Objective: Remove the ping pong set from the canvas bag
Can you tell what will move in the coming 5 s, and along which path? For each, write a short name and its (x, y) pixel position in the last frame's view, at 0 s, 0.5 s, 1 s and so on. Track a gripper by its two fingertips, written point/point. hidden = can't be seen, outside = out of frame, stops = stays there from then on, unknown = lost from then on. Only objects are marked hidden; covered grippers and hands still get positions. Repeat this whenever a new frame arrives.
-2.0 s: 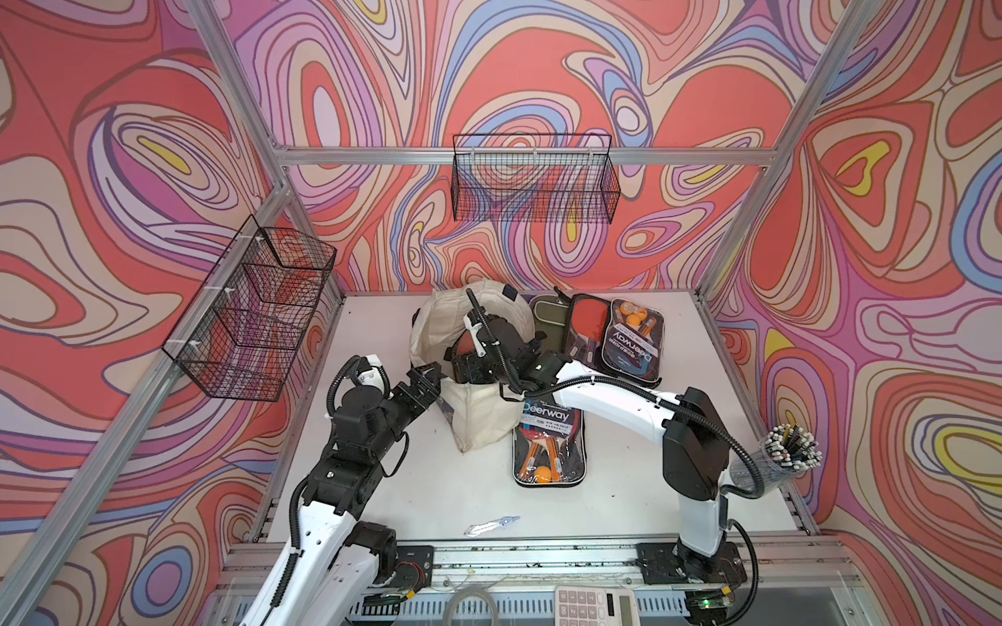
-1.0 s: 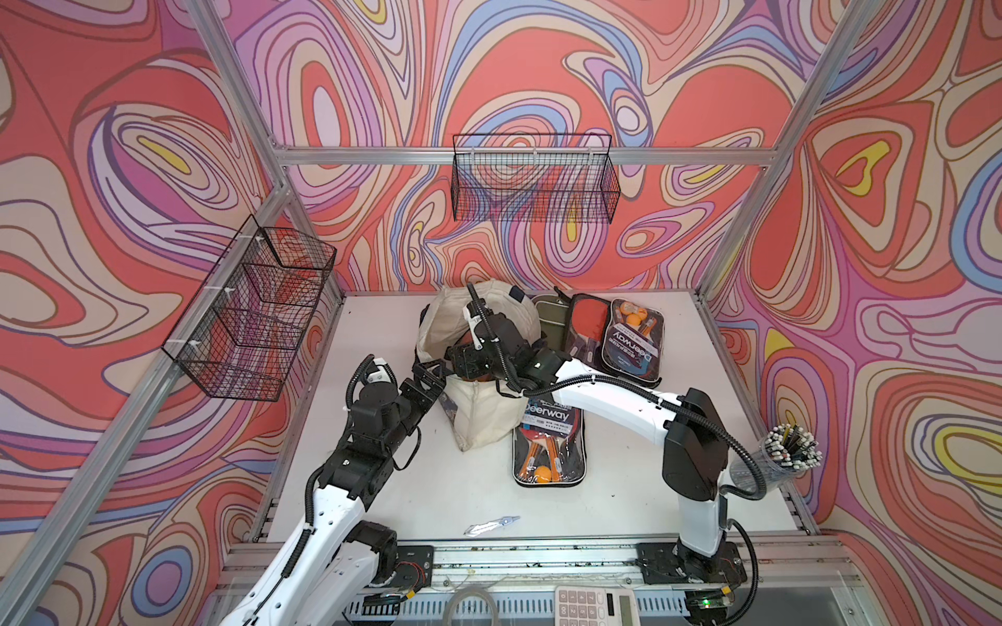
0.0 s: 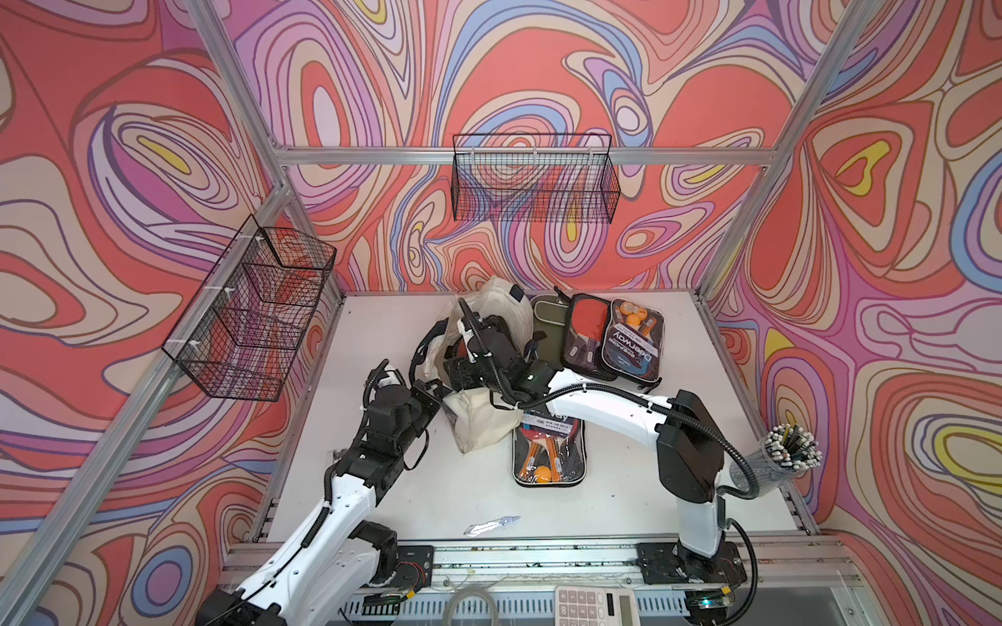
cream canvas bag: (482, 365) (481, 368) (479, 376) (478, 383) stops
robot's left gripper: (438, 383)/(439, 381) (437, 385)/(437, 384) (440, 385)/(441, 384) (445, 408)/(446, 407) (447, 417)/(448, 416) (441, 411)/(442, 410) stops
robot's right gripper: (444, 365)/(471, 356) (452, 335)/(480, 326) (463, 341)/(487, 333) (477, 342)/(501, 334) (479, 325)/(501, 319) (478, 335)/(499, 329) (484, 324)/(506, 317) (476, 348)/(497, 342) (472, 351)/(493, 345) (473, 354)/(488, 350) (468, 356)/(468, 356)

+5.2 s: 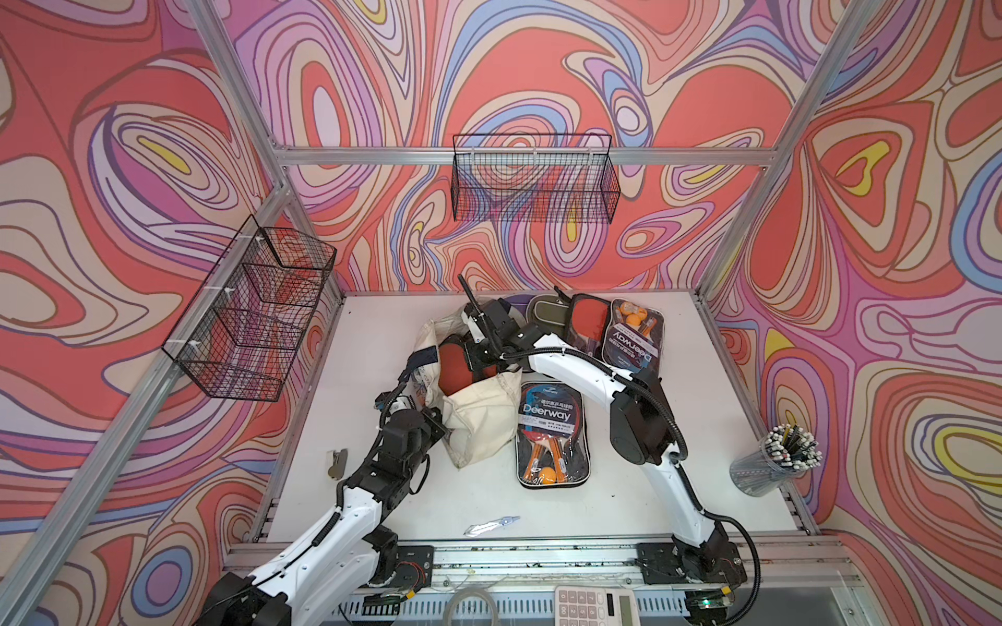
clear case with red paddles: (467, 377) (467, 372) (469, 357) (472, 337) (485, 315) (519, 301) (546, 323) (570, 352) (583, 387) (585, 413) (575, 429)
robot's left gripper: (436, 411)/(437, 410) (436, 411)/(437, 410) (428, 408)/(429, 407) (425, 409)/(426, 408) (424, 409)/(425, 408) (423, 409)/(425, 408) (422, 408)/(423, 407) (416, 406)/(418, 405) stops
robot's right gripper: (466, 357)/(466, 357) (460, 347)/(460, 347) (467, 328)/(467, 328) (473, 305)/(473, 305) (485, 281)/(485, 281) (514, 250)/(514, 250) (548, 261)/(548, 261) (570, 305)/(570, 305) (583, 344)/(583, 344) (586, 372)/(586, 372) (585, 386)/(585, 386)

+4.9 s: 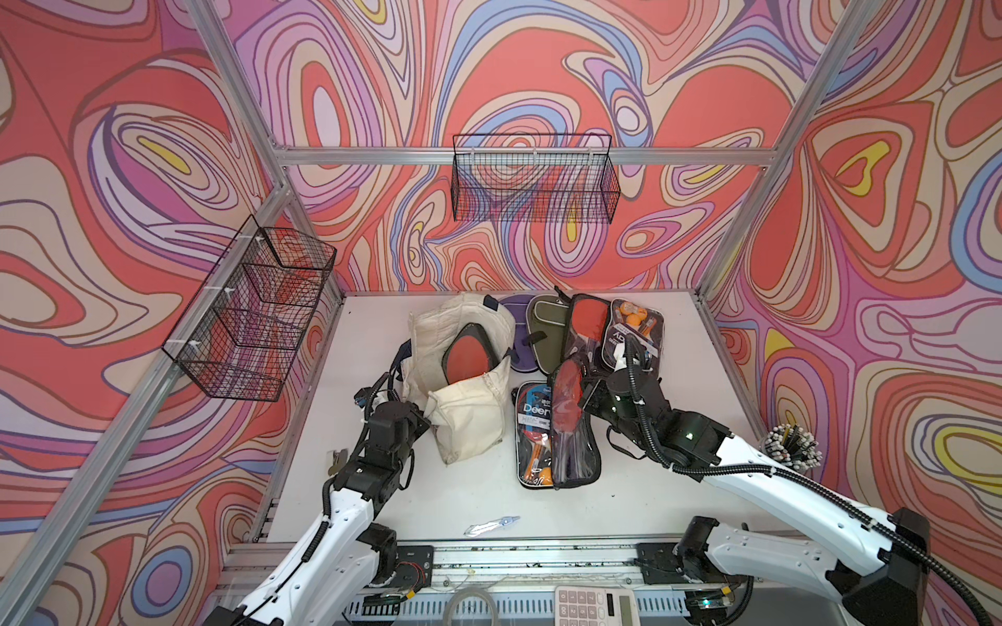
robot's right gripper: (582, 380)/(582, 380) (605, 390)/(605, 390) (608, 394)/(608, 394) (616, 398)/(616, 398) (619, 409)/(619, 409) (622, 414)/(622, 414) (610, 408)/(635, 418) (611, 390)/(638, 400) (574, 359)/(598, 365) (480, 318)/(505, 314) (461, 347)/(490, 339)

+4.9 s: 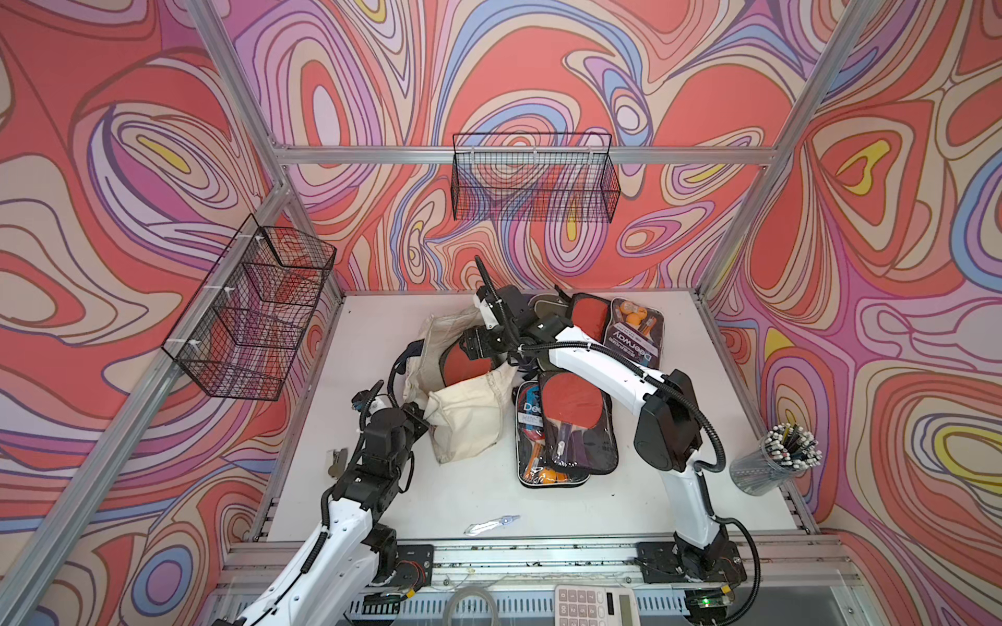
clear case with red paddles: (467, 380) (466, 382) (464, 384) (458, 387) (460, 383) (465, 368) (467, 355) (467, 345) (465, 333) (464, 315) (474, 293)
robot's right gripper: (461, 346)/(490, 338) (473, 363)/(502, 355) (470, 363)/(498, 357) (478, 370)/(483, 369) (479, 365)/(479, 365) (479, 343)/(479, 343) (475, 335)/(475, 335) (471, 328)/(471, 328) (467, 316)/(467, 316) (466, 301)/(466, 301) (480, 272)/(480, 272)

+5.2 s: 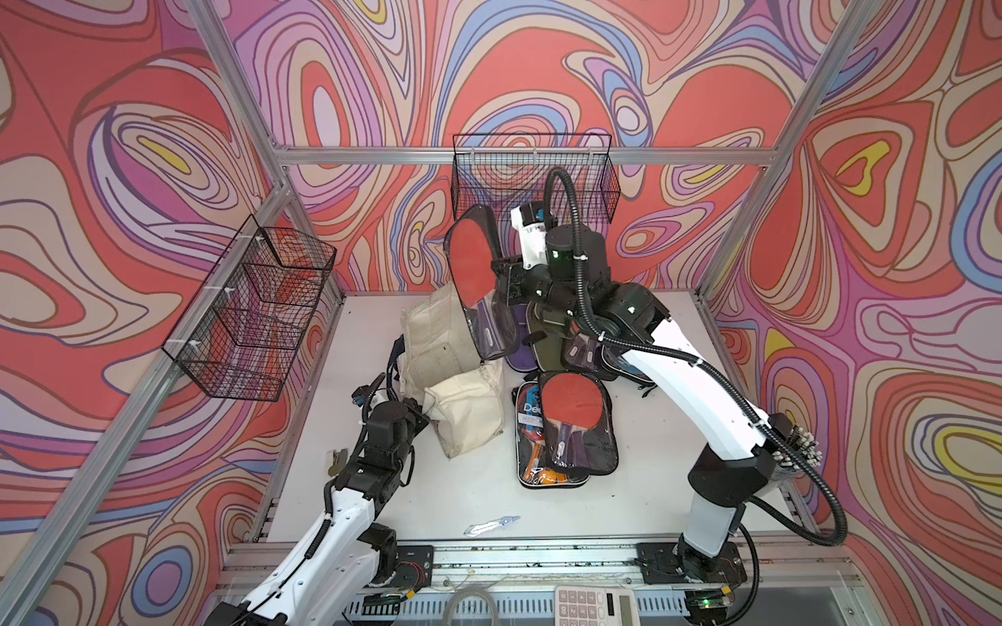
clear case with red paddles: (481, 283) (523, 291) (560, 311) (589, 352) (607, 389) (608, 408) (599, 410) (588, 412) (591, 416) (602, 422) (612, 426)
robot's right gripper: (494, 264)/(494, 264) (540, 259)/(540, 259) (574, 291)/(574, 291) (606, 330)/(606, 330) (618, 374)/(618, 374) (625, 382)/(625, 382) (605, 370)/(605, 370) (598, 380)/(598, 380) (619, 396)/(619, 396) (634, 409)/(634, 409) (647, 416)/(647, 416)

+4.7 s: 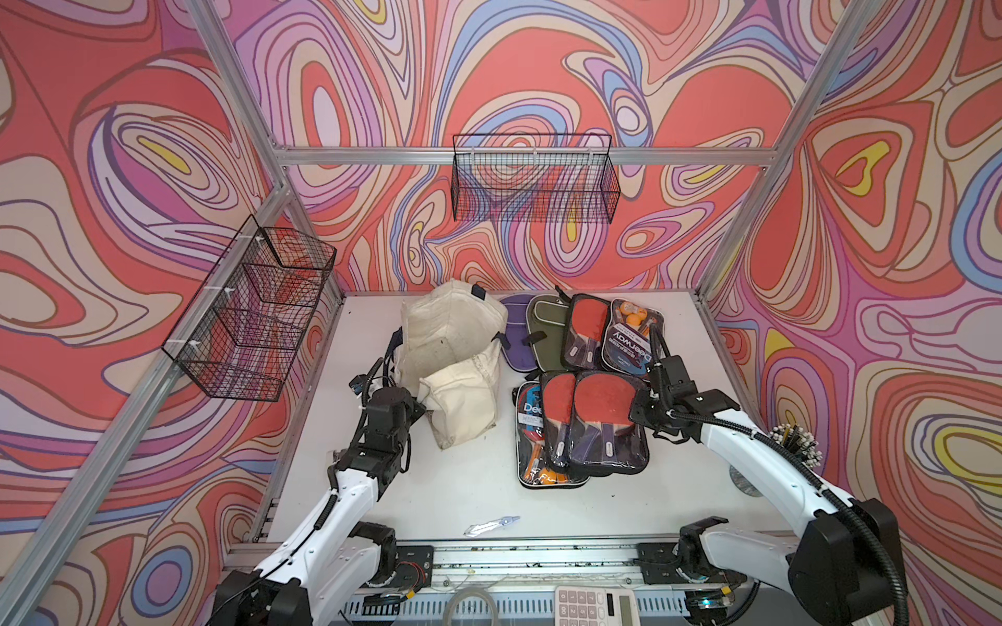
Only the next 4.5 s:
cream canvas bag: (449, 362) (447, 362) (444, 362) (443, 362) (443, 362) (443, 362) (442, 362) (440, 363) (437, 365) (429, 351)
robot's left gripper: (406, 394)/(407, 392) (402, 394)/(403, 393) (399, 395)/(400, 394) (398, 396)/(399, 395) (398, 396)/(399, 395) (398, 396)/(399, 395) (397, 397)/(398, 396) (396, 398)/(397, 397) (394, 399)/(395, 398) (389, 376)/(390, 375)
robot's right gripper: (641, 413)/(641, 413) (648, 419)/(648, 419) (651, 423)/(651, 423) (641, 418)/(658, 424) (631, 388)/(660, 399) (586, 337)/(618, 345) (504, 327)/(534, 329) (486, 318)/(514, 320) (485, 330)/(485, 330) (475, 319)/(475, 319)

